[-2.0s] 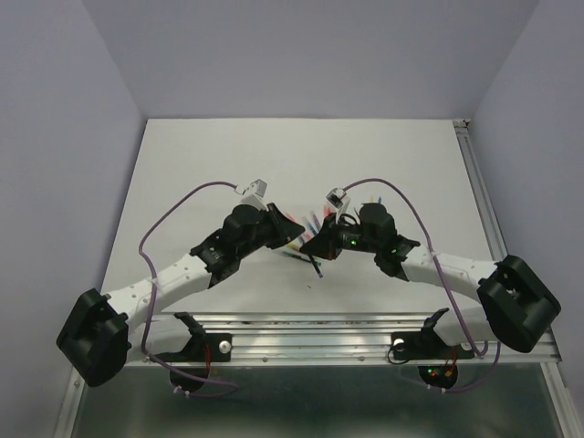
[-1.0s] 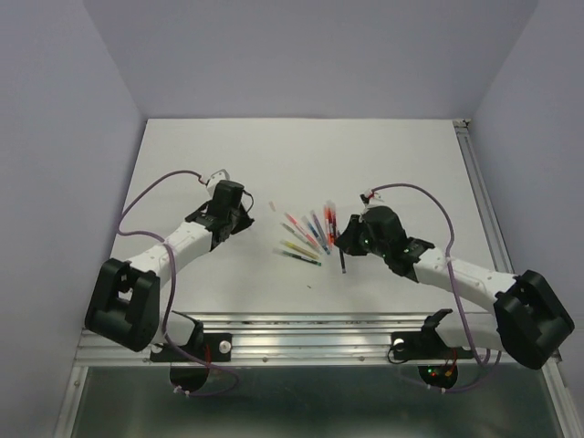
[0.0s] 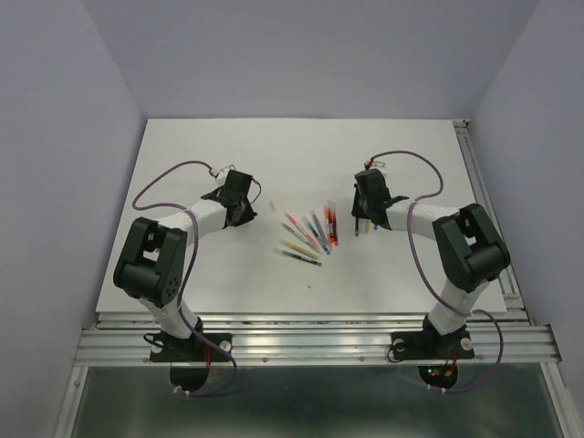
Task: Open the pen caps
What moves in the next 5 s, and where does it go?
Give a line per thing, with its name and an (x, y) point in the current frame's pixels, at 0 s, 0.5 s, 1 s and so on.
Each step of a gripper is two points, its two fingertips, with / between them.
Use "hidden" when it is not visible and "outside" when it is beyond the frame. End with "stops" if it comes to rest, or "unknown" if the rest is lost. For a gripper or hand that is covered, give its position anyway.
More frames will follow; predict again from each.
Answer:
dark pink pen: (335, 224) (335, 224) (335, 224) (335, 224) (335, 224) (337, 224) (336, 224) (337, 226) (339, 229) (344, 233) (325, 245)
clear cap of pink pen: (333, 209) (333, 209) (333, 209) (333, 209) hidden hidden hidden hidden hidden hidden (314, 230)
robot's left gripper: (245, 218)/(248, 217) (239, 220)/(256, 214) (237, 207)/(263, 197) (231, 205)/(257, 194) (231, 206)/(257, 195) (231, 207)/(258, 196) (231, 208)/(257, 197) (231, 209)/(257, 199) (245, 211)/(270, 201) (259, 212)/(281, 204) (288, 227)/(307, 224)
robot's right gripper: (357, 208)/(359, 208) (358, 209)/(365, 210) (344, 199)/(371, 202) (335, 201)/(362, 202) (334, 210)/(355, 209) (337, 213)/(351, 212) (334, 219)/(343, 219) (334, 221)/(339, 222) (337, 224)/(339, 224) (339, 224)/(341, 224) (315, 234)/(316, 234)

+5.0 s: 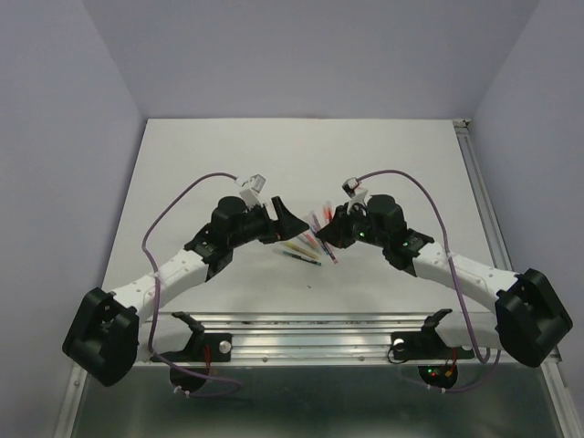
dark pink pen: (325, 245) (318, 248) (313, 247) (309, 247) (306, 246) (312, 262) (326, 270) (349, 234) (353, 224) stops
clear cap of pink pen: (314, 230) (307, 233) (302, 231) (300, 230) (298, 229) (278, 212) (254, 204) hidden (245, 236) stops
robot's left gripper: (288, 227)/(307, 224) (292, 222)/(308, 217) (297, 220)/(305, 217) (300, 219)/(302, 218) (297, 218)/(299, 217) (264, 190)/(267, 189) (249, 207)/(252, 206) (240, 229)/(244, 227) (239, 237)/(246, 233) (235, 234)/(253, 225) (229, 219)/(254, 206)
robot's right gripper: (315, 234)/(316, 234) (307, 239)/(308, 238) (303, 237)/(304, 236) (300, 235)/(301, 235) (297, 242)/(299, 240) (302, 272)/(302, 272) (317, 258)/(317, 258) (346, 224)/(346, 225) (352, 216)/(353, 216) (353, 214)/(361, 215) (335, 203)/(357, 202)

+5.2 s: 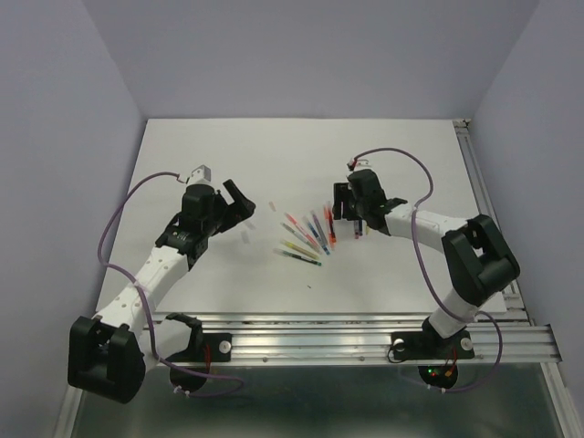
dark red pen with orange end: (331, 222) (332, 222) (332, 222) (332, 222) (334, 225) (329, 236) (317, 247) (311, 245) (311, 247) (320, 257) (333, 254)
clear cap of red pen: (329, 206) hidden hidden hidden hidden hidden (306, 232) (302, 228) (292, 222) (273, 210) (261, 203)
robot's left gripper: (229, 217)/(253, 205) (230, 218)/(254, 206) (230, 219)/(254, 206) (230, 219)/(254, 207) (235, 219)/(259, 208) (264, 220)/(286, 212) (292, 221)/(309, 217) (303, 216)/(307, 215) (297, 211)/(300, 210) (264, 170)/(267, 168) (251, 216)/(255, 214)
robot's right gripper: (334, 209)/(352, 208) (330, 215)/(346, 214) (330, 217)/(342, 215) (327, 224)/(332, 224) (332, 224)/(333, 224) (330, 234)/(331, 234) (310, 243)/(310, 243) (306, 241)/(306, 241) (301, 242)/(301, 242) (303, 284)/(303, 283) (342, 236)/(343, 236)

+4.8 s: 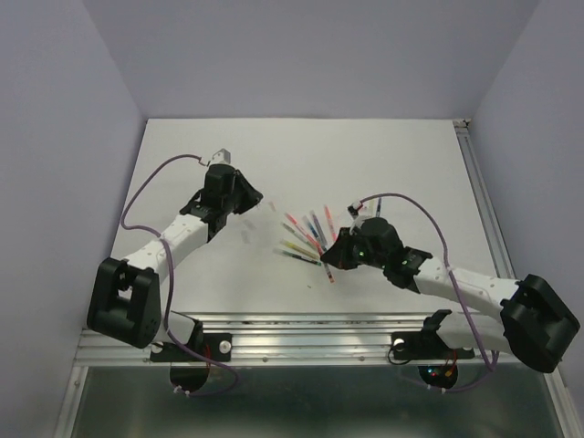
dark red pen with orange end: (325, 263) (346, 241) (356, 229) (363, 216) (366, 214) (364, 216) stops
clear cap of red pen: (261, 203) hidden (257, 235) stops
robot's left gripper: (257, 197)/(261, 195) (250, 223)/(253, 222) (249, 231)/(257, 227) (243, 221)/(266, 212) (240, 215)/(265, 205) (239, 215)/(265, 206) (238, 213)/(264, 203) (238, 213)/(264, 204) (238, 214)/(264, 205) (238, 214)/(264, 205) (259, 216)/(282, 209)
robot's right gripper: (321, 256)/(322, 256) (352, 225)/(352, 225) (357, 225)/(357, 225) (365, 211)/(365, 211) (367, 208)/(368, 209) (366, 211)/(371, 211) (347, 204)/(373, 206) (330, 216)/(356, 213) (329, 221)/(345, 218) (333, 221)/(334, 221) (329, 224)/(331, 224)

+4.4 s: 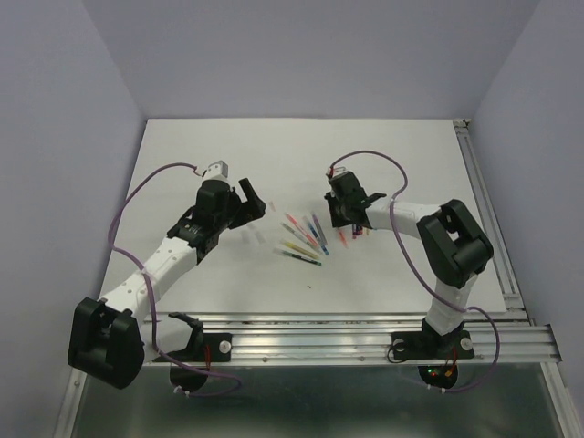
orange highlighter: (338, 226) (331, 231) (325, 236) (319, 241) (312, 253) (312, 274) (318, 283) (319, 280) (321, 277) (321, 250) (321, 226)
robot's left gripper: (238, 214)/(264, 205) (252, 216)/(276, 209) (289, 217)/(310, 211) (301, 217)/(312, 214) (304, 217)/(304, 217) (271, 182)/(271, 182) (263, 210)/(265, 209) (258, 224)/(262, 222) (254, 225)/(268, 218) (267, 221)/(289, 216) (297, 241)/(315, 245)
robot's right gripper: (333, 221)/(336, 220) (334, 228)/(335, 227) (315, 231)/(316, 230) (309, 232)/(309, 231) (305, 236)/(305, 236) (305, 289)/(306, 288) (311, 275)/(312, 275) (312, 274)/(313, 274) (314, 272)/(315, 272) (317, 243)/(318, 243) (322, 215)/(323, 215)

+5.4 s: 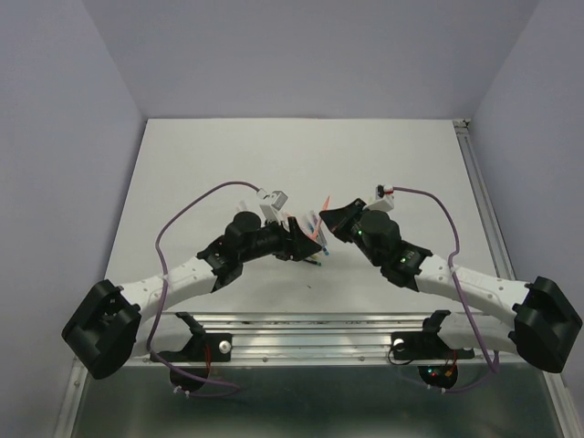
orange highlighter: (321, 219) (321, 219) (336, 200) (351, 193) (351, 208) (348, 226) (348, 230) (343, 231) stops
robot's left gripper: (307, 243)/(321, 246) (316, 247)/(317, 247) (311, 242)/(311, 242) (298, 264)/(298, 264) (272, 232)/(273, 232) (262, 225)/(263, 225) (258, 218)/(259, 217) (254, 211)/(257, 210) (249, 216)/(256, 214) (244, 207)/(269, 201) (234, 204)/(262, 196)
robot's right gripper: (322, 211)/(323, 212) (321, 212)/(322, 212) (323, 203)/(324, 204) (363, 181)/(364, 182) (346, 207)/(348, 207) (346, 216)/(348, 216) (346, 222)/(354, 222) (331, 206)/(357, 206) (333, 202)/(361, 203) (332, 206)/(360, 205) (314, 218)/(342, 214)

